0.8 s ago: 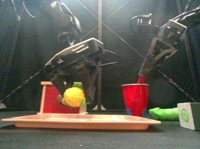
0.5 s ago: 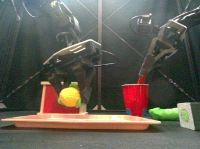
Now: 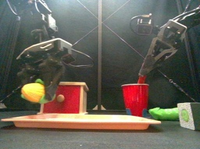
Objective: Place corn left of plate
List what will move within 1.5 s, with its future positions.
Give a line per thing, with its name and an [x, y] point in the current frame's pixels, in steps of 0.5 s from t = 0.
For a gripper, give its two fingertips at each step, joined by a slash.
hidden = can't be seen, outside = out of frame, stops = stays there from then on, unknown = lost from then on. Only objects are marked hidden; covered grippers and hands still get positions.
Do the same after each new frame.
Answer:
yellow toy corn with green husk: [37, 93] [9, 97] [4, 104] [3, 106]
left gripper: [49, 100]/[31, 96] [19, 105]/[7, 100] [7, 111]/[1, 106] [5, 112]/[0, 107]

